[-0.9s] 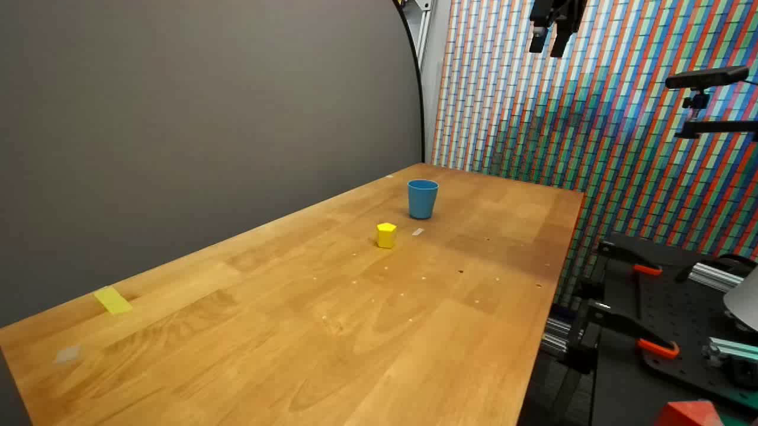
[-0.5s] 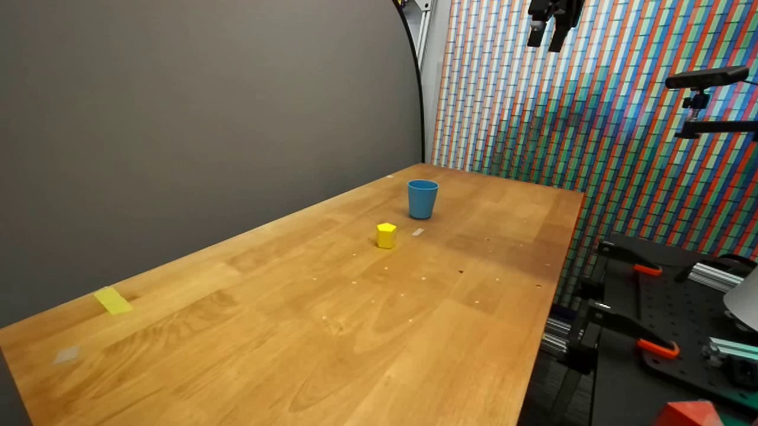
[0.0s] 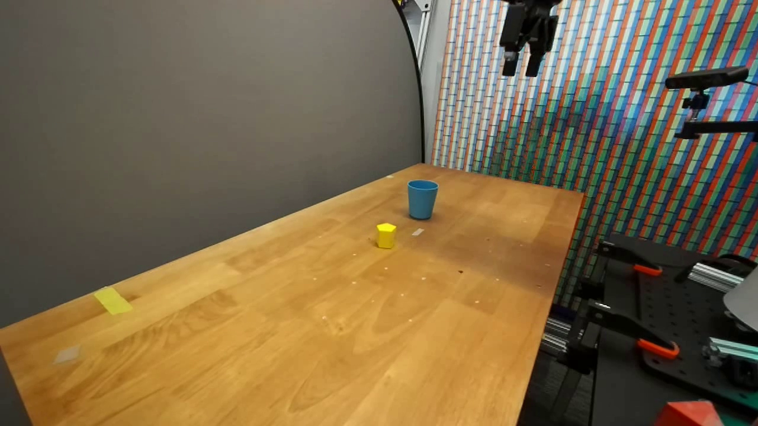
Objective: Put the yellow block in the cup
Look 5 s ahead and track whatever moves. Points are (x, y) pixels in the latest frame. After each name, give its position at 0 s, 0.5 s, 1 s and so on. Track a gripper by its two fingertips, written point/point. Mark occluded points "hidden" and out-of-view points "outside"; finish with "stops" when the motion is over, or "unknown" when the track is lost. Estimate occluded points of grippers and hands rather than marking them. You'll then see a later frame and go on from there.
yellow block: (386, 235) (386, 235) (386, 235) (386, 235) (386, 235) (391, 234) (412, 190) (430, 152) (435, 155) (435, 162) hidden
gripper: (530, 77)/(509, 77) (464, 146)/(442, 155) (430, 193)/(405, 205) (405, 214)/(378, 225) (403, 223)/(374, 234) (401, 236)/(385, 243) (423, 193)/(407, 198) (440, 154)/(425, 157) (445, 159)/(429, 161) (445, 167)/(428, 170) (442, 181)/(427, 183)

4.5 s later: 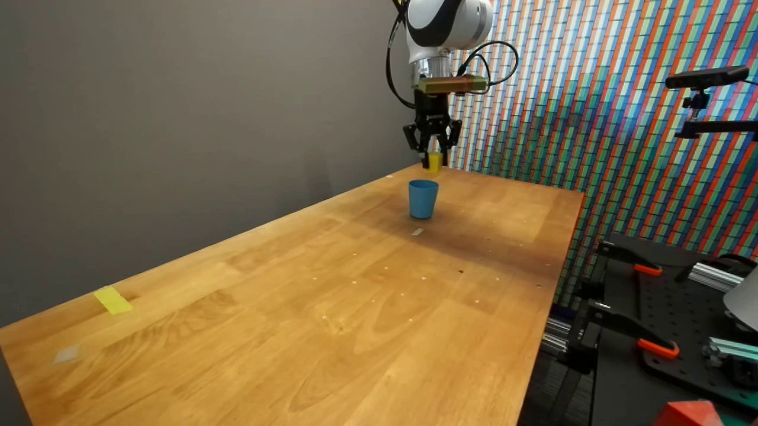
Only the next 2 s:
gripper: (445, 167)/(428, 169) (443, 180)/(427, 182) (437, 183)/(420, 186) (441, 156)/(410, 160) (446, 108)/(417, 112)

